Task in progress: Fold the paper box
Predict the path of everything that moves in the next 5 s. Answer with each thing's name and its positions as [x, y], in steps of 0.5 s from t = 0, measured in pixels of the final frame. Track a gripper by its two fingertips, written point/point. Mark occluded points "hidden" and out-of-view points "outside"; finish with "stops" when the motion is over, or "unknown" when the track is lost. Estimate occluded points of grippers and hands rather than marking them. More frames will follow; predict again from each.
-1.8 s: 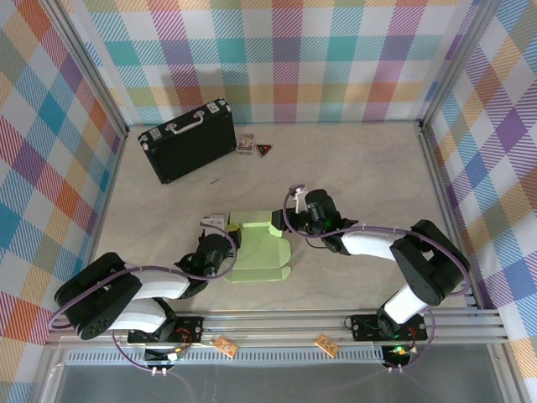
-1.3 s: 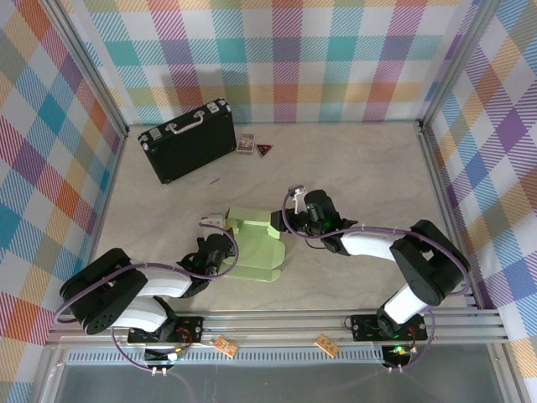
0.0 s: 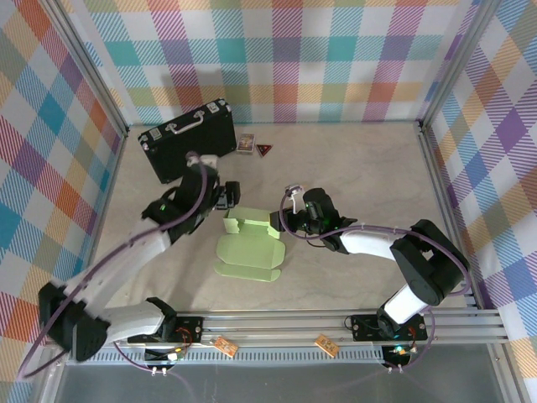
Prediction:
light green paper box: [251, 244] [251, 244] [251, 244] [253, 244] [265, 243] [273, 242] [273, 241] [271, 240] [269, 238] stops
robot's left gripper: [205, 186]/[232, 187] [225, 194]/[248, 200] [223, 202]/[245, 206] [223, 201]/[245, 205] [221, 206]/[242, 210] [220, 219]/[241, 222] [229, 224]/[249, 224] stops
robot's right gripper: [271, 216]/[280, 213] [269, 216]/[279, 212] [272, 214]/[288, 208] [263, 242]/[271, 239] [270, 218]/[276, 217] [265, 214]/[271, 213] [266, 218]/[272, 216] [272, 226]/[279, 223] [248, 267]/[256, 253] [234, 254]/[246, 240] [237, 243]/[244, 235]

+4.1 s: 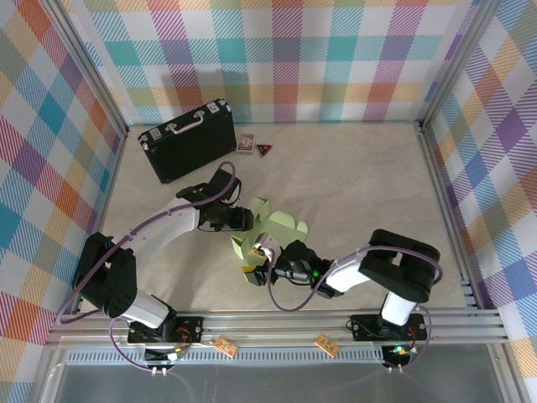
robot's right gripper: [243, 267]/[253, 251] [233, 252]/[245, 238] [237, 242]/[244, 234] [239, 238]/[244, 232] [239, 241]/[242, 234] [238, 242]/[240, 234] [234, 245]/[236, 236] [231, 239]/[231, 238] [233, 248]/[237, 239] [236, 245]/[236, 244] [236, 246]/[236, 246]

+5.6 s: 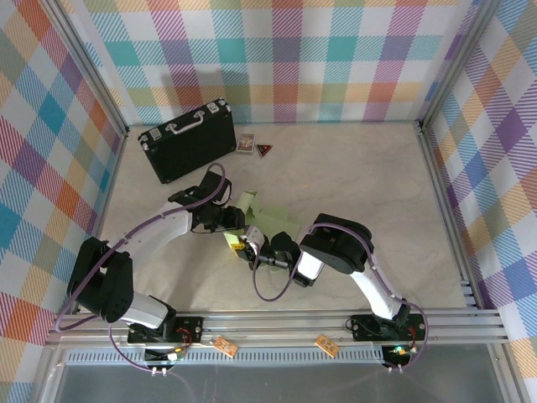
light green paper box: [263, 232] [263, 231] [263, 231] [263, 232] [263, 232] [264, 234] [267, 238] [270, 247] [270, 256] stops
robot's left gripper: [230, 225]/[242, 224] [230, 225]/[241, 224] [232, 226]/[243, 224] [231, 225]/[243, 224] [232, 226]/[243, 225] [232, 227]/[243, 227] [233, 230]/[245, 229] [239, 238]/[252, 240] [241, 241]/[252, 246] stops
robot's right gripper: [233, 245]/[233, 244] [231, 246]/[233, 242] [226, 241]/[230, 234] [225, 244]/[230, 233] [244, 262]/[250, 247] [278, 213]/[285, 203] [273, 200]/[279, 190] [280, 218]/[286, 208] [275, 231]/[282, 220] [269, 228]/[273, 222] [267, 221]/[268, 219]

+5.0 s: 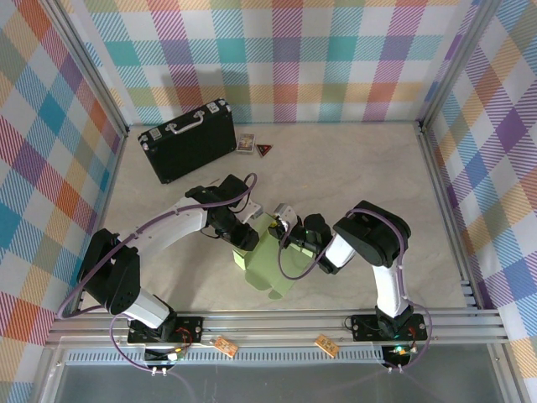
light green paper box: [272, 255] [272, 255] [272, 255] [272, 255] [272, 255] [272, 255] [272, 255] [272, 254] [272, 254] [277, 254] [289, 251]
robot's right gripper: [267, 221]/[268, 219] [266, 223]/[267, 222] [265, 223]/[268, 220] [265, 222]/[266, 221] [266, 221]/[267, 220] [266, 224]/[272, 217] [266, 221]/[266, 220] [264, 217]/[264, 217] [265, 225]/[277, 213] [281, 229]/[296, 217] [304, 214]/[326, 206]

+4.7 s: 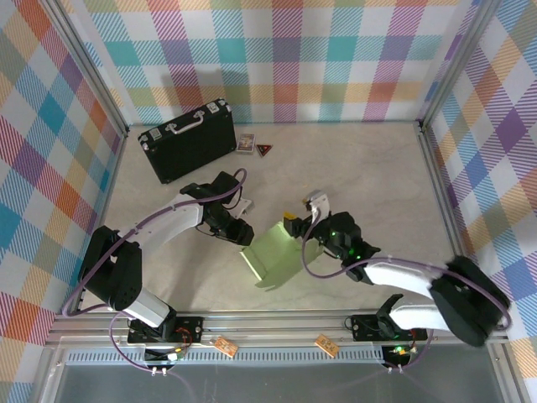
light green paper box: [280, 254] [294, 249] [304, 244] [304, 237] [304, 237] [304, 237] [301, 237] [289, 242] [273, 245] [268, 235] [263, 239]
robot's left gripper: [236, 238]/[248, 242] [236, 238]/[248, 241] [238, 228]/[250, 231] [269, 227]/[281, 231] [266, 233]/[279, 236] [268, 234]/[281, 235] [275, 252]/[287, 254] [253, 248]/[267, 250] [208, 241]/[228, 241] [198, 239]/[221, 238] [195, 233]/[219, 231]
robot's right gripper: [286, 212]/[304, 202] [303, 214]/[326, 207] [293, 187]/[319, 179] [316, 170]/[342, 168] [328, 161]/[353, 163] [335, 194]/[356, 199] [315, 225]/[330, 227] [300, 222]/[307, 221] [286, 224]/[287, 222] [275, 210]/[275, 210] [267, 222]/[268, 202]

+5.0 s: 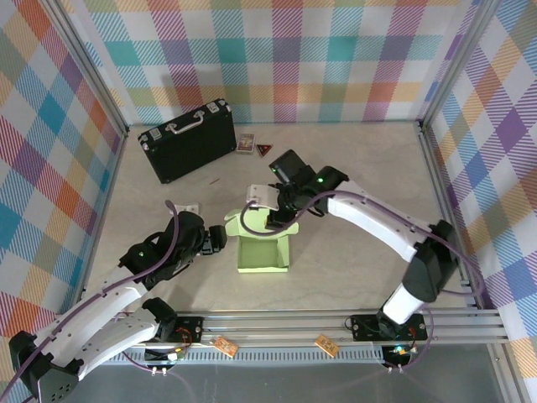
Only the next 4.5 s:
robot's left gripper: [194, 233]/[219, 231] [202, 218]/[226, 214] [217, 218]/[238, 217] [228, 225]/[243, 224] [239, 229]/[252, 230] [241, 230]/[255, 230] [244, 228]/[256, 228] [245, 230]/[259, 231] [219, 223]/[238, 226] [210, 208]/[233, 222]
robot's right gripper: [267, 222]/[268, 202] [302, 227]/[319, 210] [291, 227]/[301, 217] [290, 228]/[294, 224] [287, 230]/[288, 229] [289, 223]/[290, 223] [289, 222]/[289, 222] [290, 223]/[290, 222] [287, 220]/[288, 219] [286, 225]/[286, 224]

